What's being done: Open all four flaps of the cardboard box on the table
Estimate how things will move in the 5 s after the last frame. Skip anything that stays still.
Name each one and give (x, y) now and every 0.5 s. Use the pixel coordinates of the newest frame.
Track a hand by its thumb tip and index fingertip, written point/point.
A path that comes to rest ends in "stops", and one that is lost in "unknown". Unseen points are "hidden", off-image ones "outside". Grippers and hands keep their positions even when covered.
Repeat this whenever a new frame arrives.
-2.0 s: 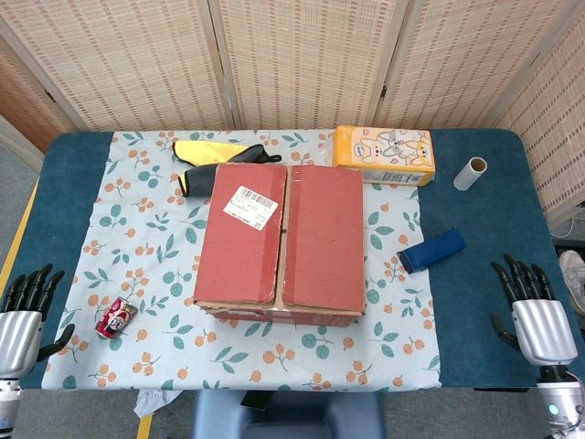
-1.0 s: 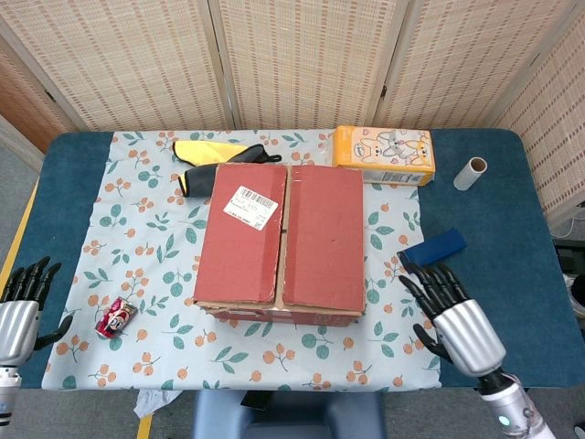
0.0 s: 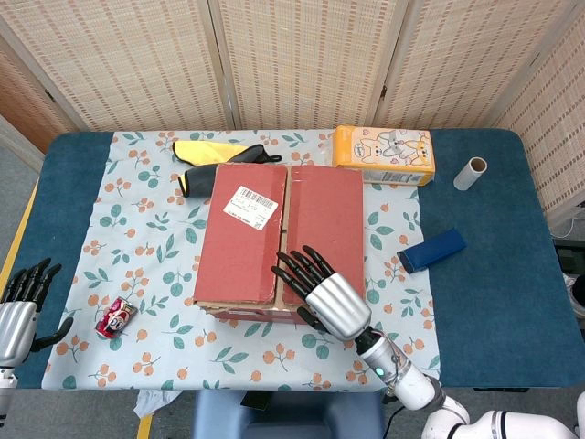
red cardboard box: (280, 243) (280, 243) (281, 241) (284, 243) (290, 244) (293, 244) (292, 244) (292, 244) (292, 243) (292, 241) (271, 242)
left robot hand: (71, 318)/(60, 265) (70, 320)/(58, 267) (71, 318)/(61, 265) (89, 322)/(86, 270) (143, 322)/(156, 276) (192, 314)/(213, 271) (229, 307)/(252, 262) (247, 300)/(272, 257) (257, 292)/(286, 246) (220, 273)/(239, 224) (132, 267)/(136, 216)
right robot hand: (299, 309)/(271, 267) (292, 305)/(261, 255) (320, 288)/(303, 241) (452, 313)/(466, 268) (481, 323)/(499, 273) (494, 323)/(514, 270) (506, 321)/(527, 267) (500, 315)/(518, 259) (502, 314)/(521, 258) (505, 316)/(525, 262) (486, 310)/(499, 256)

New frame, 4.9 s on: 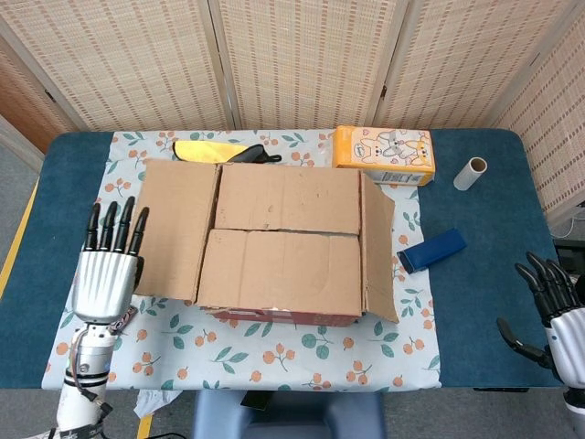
red cardboard box: (269, 241) (282, 243) (282, 243) (282, 243) (282, 243) (282, 243) (282, 243) (282, 243) (282, 220) (282, 233) (282, 234)
left robot hand: (142, 259)/(147, 209) (94, 298)/(90, 248) (63, 321)/(51, 272) (50, 323)/(33, 274) (45, 324)/(26, 276) (44, 323)/(25, 274) (41, 322)/(22, 273) (40, 319)/(19, 270) (20, 305)/(0, 259) (13, 303)/(0, 257) (16, 300)/(0, 254)
right robot hand: (499, 319)/(516, 265) (433, 272)/(432, 218) (336, 247)/(323, 197) (327, 230)/(312, 189) (324, 233)/(310, 190) (329, 235)/(317, 188) (326, 229)/(312, 170) (328, 177)/(326, 119) (357, 115)/(360, 58) (360, 127)/(365, 70) (334, 203)/(328, 149)

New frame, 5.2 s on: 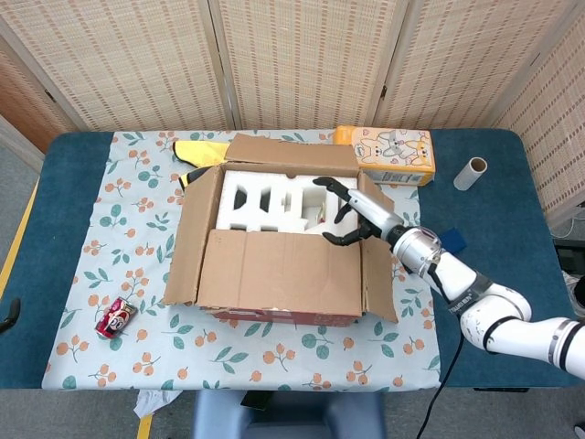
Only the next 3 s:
red cardboard box: (282, 234) (282, 234) (282, 234) (282, 235) (282, 235) (279, 262) (280, 248)
left robot hand: (16, 299)/(0, 253) (16, 299)/(0, 253) (17, 298)/(0, 252) (21, 300)/(0, 253) (22, 303)/(0, 255) (31, 305)/(9, 254) (38, 308)/(20, 258)
right robot hand: (324, 234)/(314, 181) (322, 245)/(311, 195) (323, 254)/(312, 203) (317, 274)/(300, 212) (313, 329)/(285, 258) (341, 387)/(310, 319) (388, 325)/(368, 270)

